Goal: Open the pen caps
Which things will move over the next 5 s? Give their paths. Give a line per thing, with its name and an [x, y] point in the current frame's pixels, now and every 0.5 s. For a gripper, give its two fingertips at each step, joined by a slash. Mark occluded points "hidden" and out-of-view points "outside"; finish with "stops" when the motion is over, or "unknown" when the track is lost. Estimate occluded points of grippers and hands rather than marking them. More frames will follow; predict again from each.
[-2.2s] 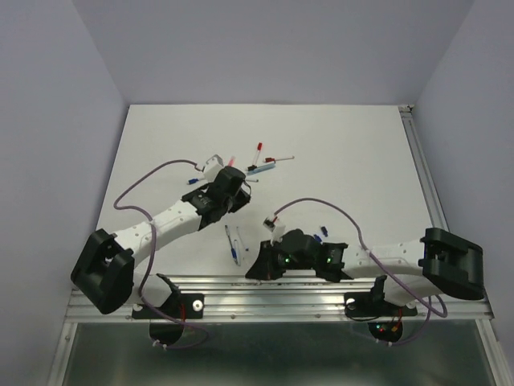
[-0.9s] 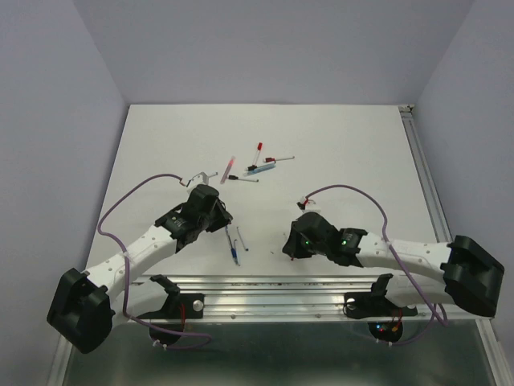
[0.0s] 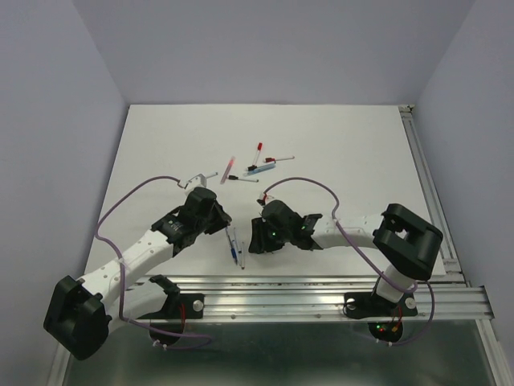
red pen cap: hidden hidden [286, 238] [303, 244] stops
white pen with blue tip: [206, 177] [206, 177] [206, 177] [206, 177] [206, 177] [206, 177] [206, 177] [206, 177] [201, 173] [196, 168] [197, 164]
robot's left gripper: [227, 220]/[229, 219] [247, 229]/[249, 229] [288, 236]/[291, 236] [296, 240]/[311, 241] [276, 219]/[300, 221] [202, 161]/[226, 161] [196, 150]/[217, 156] [192, 164]/[212, 172] [195, 173]/[211, 179] [203, 174]/[203, 174] [183, 147]/[183, 147]
robot's right gripper: [248, 251]/[257, 249] [267, 218]/[292, 221] [308, 216]/[330, 228] [314, 216]/[336, 228] [315, 216]/[337, 228] [314, 217]/[337, 227] [311, 220]/[336, 227] [312, 220]/[336, 225] [311, 219]/[336, 224] [311, 219]/[336, 224] [305, 224]/[328, 227]

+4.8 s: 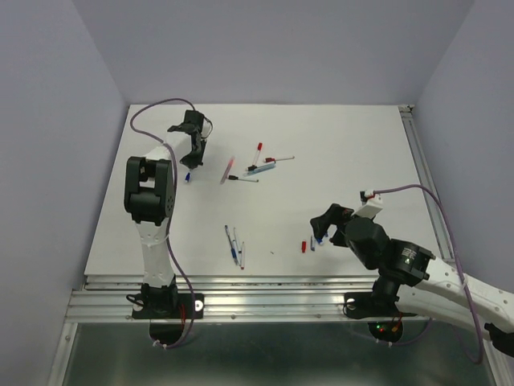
white pen with blue tip: [193, 165] [204, 163] [233, 211] [244, 213] [252, 214] [225, 171] [246, 207] [254, 230] [254, 240] [255, 241] [272, 243]
blue pen cap: [188, 177] [207, 176] [239, 226] hidden hidden hidden hidden hidden hidden hidden [318, 255]
robot's left gripper: [192, 167]/[192, 167] [197, 157]/[197, 157] [233, 209]/[233, 209] [247, 215]/[247, 215] [251, 212]/[251, 212] [226, 170]/[226, 170] [244, 204]/[244, 204] [258, 232]/[258, 232] [256, 239]/[256, 239] [253, 237]/[256, 237] [242, 207]/[268, 205]
robot's right gripper: [312, 219]/[336, 224] [285, 237]/[305, 234] [249, 248]/[267, 241] [241, 233]/[246, 231] [246, 237]/[248, 236] [250, 289]/[252, 288] [293, 251]/[297, 252] [320, 246]/[324, 247] [320, 251]/[324, 253] [314, 250]/[323, 253] [309, 236]/[335, 243]

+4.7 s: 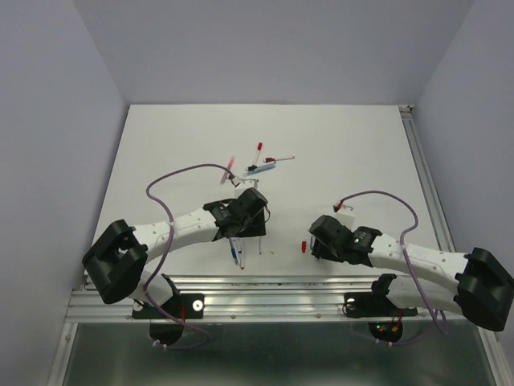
white pen with blue tip: [260, 241] [279, 244] [298, 247] [303, 248] [304, 249] [299, 248] [288, 243] [270, 243] [246, 247] [245, 247] [250, 246]
robot's left gripper: [247, 230]/[265, 230] [234, 186]/[259, 184] [213, 171]/[238, 167] [208, 185]/[232, 180] [208, 187]/[232, 181] [209, 187]/[232, 181] [209, 187]/[232, 181] [208, 185]/[232, 179] [207, 189]/[231, 182] [208, 189]/[231, 183] [210, 179]/[233, 173]
robot's right gripper: [314, 249]/[328, 252] [311, 233]/[337, 240] [294, 239]/[318, 238] [281, 241]/[303, 238] [276, 249]/[297, 247] [282, 250]/[303, 250] [284, 246]/[295, 246] [269, 246]/[270, 246] [245, 248]/[247, 247] [242, 248]/[248, 247] [236, 236]/[253, 233]

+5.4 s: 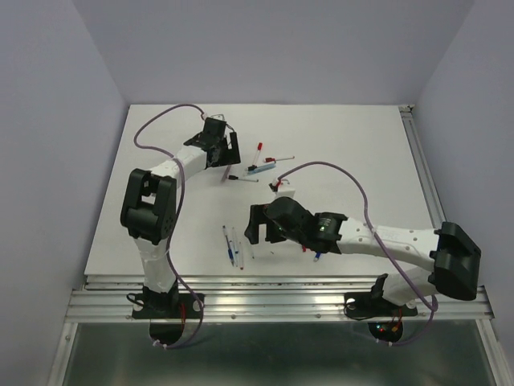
pink highlighter: [227, 171] [227, 171] [223, 170] [223, 169] [209, 173] [215, 191] [256, 223] [266, 223] [255, 253] [258, 259] [259, 238]
pink highlighter cap: hidden hidden [226, 161] [224, 160] hidden hidden [256, 212] [264, 212] hidden hidden hidden
robot's left gripper: [214, 164]/[235, 161] [217, 165]/[234, 165] [222, 160]/[231, 161] [222, 160]/[225, 160] [207, 162]/[209, 161] [209, 172]/[212, 171] [256, 206]/[258, 205] [263, 207]/[265, 206] [262, 195]/[264, 194] [229, 170]/[231, 169] [225, 193]/[227, 191]
robot's right gripper: [246, 232]/[271, 227] [273, 232]/[299, 231] [280, 232]/[307, 234] [284, 231]/[310, 235] [281, 235]/[307, 237] [260, 242]/[280, 236] [249, 242]/[267, 236] [257, 233]/[259, 233] [252, 256]/[253, 256] [252, 275]/[254, 275] [257, 247]/[259, 247]

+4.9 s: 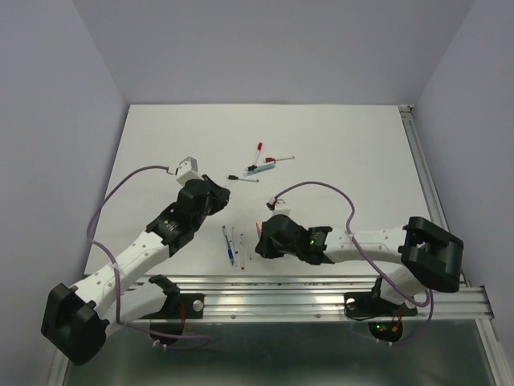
pink highlighter: [260, 236] [254, 242] stops
pink highlighter cap: hidden hidden hidden hidden hidden [280, 231] [293, 244] [299, 252] stops
robot's left gripper: [225, 192]/[227, 191] [224, 195]/[226, 194] [224, 196]/[226, 195] [227, 198]/[229, 197] [246, 206]/[248, 206] [283, 236]/[286, 236] [299, 247]/[301, 248] [295, 242]/[308, 245] [257, 204]/[281, 201] [221, 180]/[241, 166] [223, 181]/[240, 167]
robot's right gripper: [256, 248]/[259, 248] [254, 248]/[257, 248] [253, 251]/[259, 249] [248, 248]/[256, 246] [269, 228]/[295, 233] [309, 223]/[333, 236] [310, 223]/[335, 236] [311, 223]/[335, 235] [313, 224]/[337, 235] [307, 225]/[332, 235] [305, 223]/[330, 232]

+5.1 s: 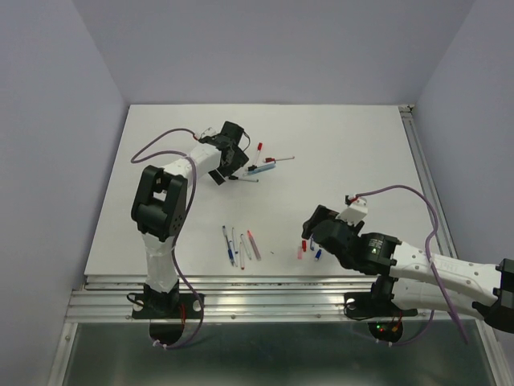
white pen with black tip: [246, 179] [246, 179] [246, 179] [248, 179] [242, 189] [243, 191] [251, 212] [258, 228] [259, 228] [259, 228] [243, 274]
black pen cap: [233, 177] [233, 177] [234, 177] [237, 175] [234, 179] [235, 182] [247, 199] [256, 213] [256, 214] [256, 213] [232, 174]
robot's left gripper: [225, 180]/[241, 166] [226, 181]/[238, 169] [230, 180]/[237, 172] [232, 178]/[236, 173] [231, 179]/[234, 176] [233, 180]/[234, 179] [241, 179]/[243, 178] [253, 206]/[255, 205] [254, 207]/[256, 206] [252, 204]/[253, 203] [225, 167]/[227, 166]
robot's right gripper: [305, 223]/[331, 232] [306, 224]/[331, 232] [308, 223]/[333, 232] [314, 221]/[338, 231] [316, 222]/[340, 233] [314, 224]/[338, 234] [278, 237]/[300, 231] [256, 243]/[274, 234] [250, 230]/[256, 228] [250, 231]/[252, 231] [236, 275]/[237, 275]

